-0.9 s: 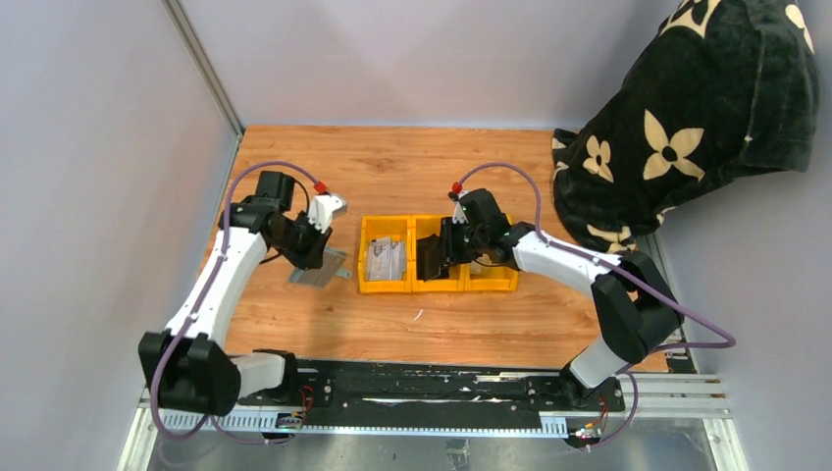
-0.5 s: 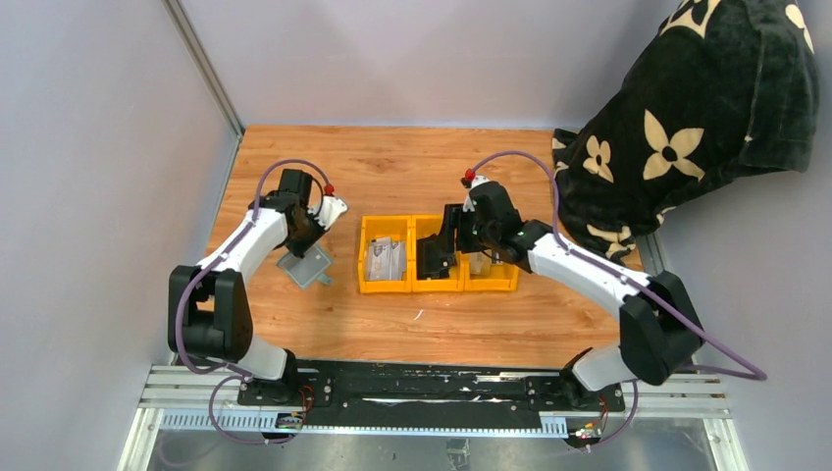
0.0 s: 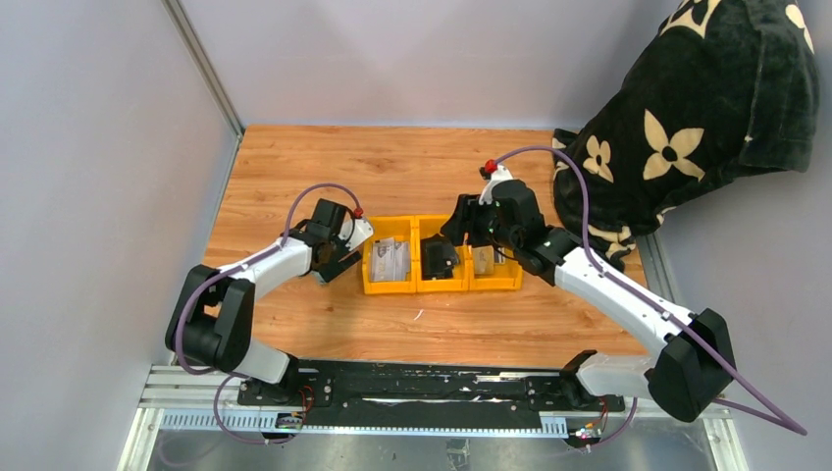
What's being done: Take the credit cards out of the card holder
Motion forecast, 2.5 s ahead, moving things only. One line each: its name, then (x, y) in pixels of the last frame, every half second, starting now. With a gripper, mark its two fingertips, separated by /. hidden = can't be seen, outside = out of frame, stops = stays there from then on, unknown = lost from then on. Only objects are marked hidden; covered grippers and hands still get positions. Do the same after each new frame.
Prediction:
grey card holder: (329, 267) (320, 261) (315, 256) stops
robot's left gripper: (312, 244)/(330, 267) (304, 238)/(332, 259) (279, 230)/(314, 242) (288, 233)/(321, 236) (287, 222)/(322, 224) (284, 221)/(319, 223)
robot's right gripper: (442, 228)/(463, 226) (463, 225)/(492, 223) (550, 238)/(586, 247) (582, 245)/(615, 260) (558, 238)/(593, 244) (557, 237)/(592, 243)

